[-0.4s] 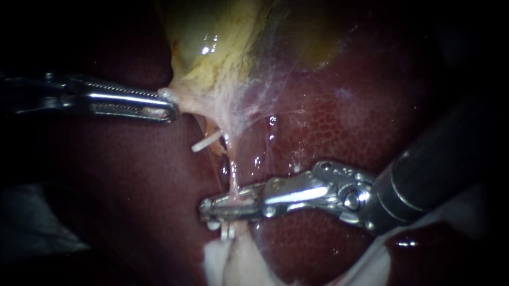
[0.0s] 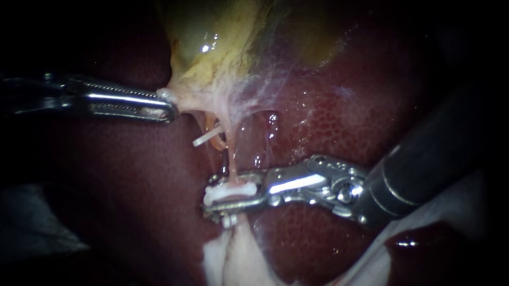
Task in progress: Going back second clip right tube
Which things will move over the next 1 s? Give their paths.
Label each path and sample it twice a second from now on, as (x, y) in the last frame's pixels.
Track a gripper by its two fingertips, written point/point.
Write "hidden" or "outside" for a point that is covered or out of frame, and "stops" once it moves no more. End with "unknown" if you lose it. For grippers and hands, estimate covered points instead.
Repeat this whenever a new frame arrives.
right gripper: (211, 181)/(206, 209) (253, 158)/(247, 191) (305, 134)/(302, 184)

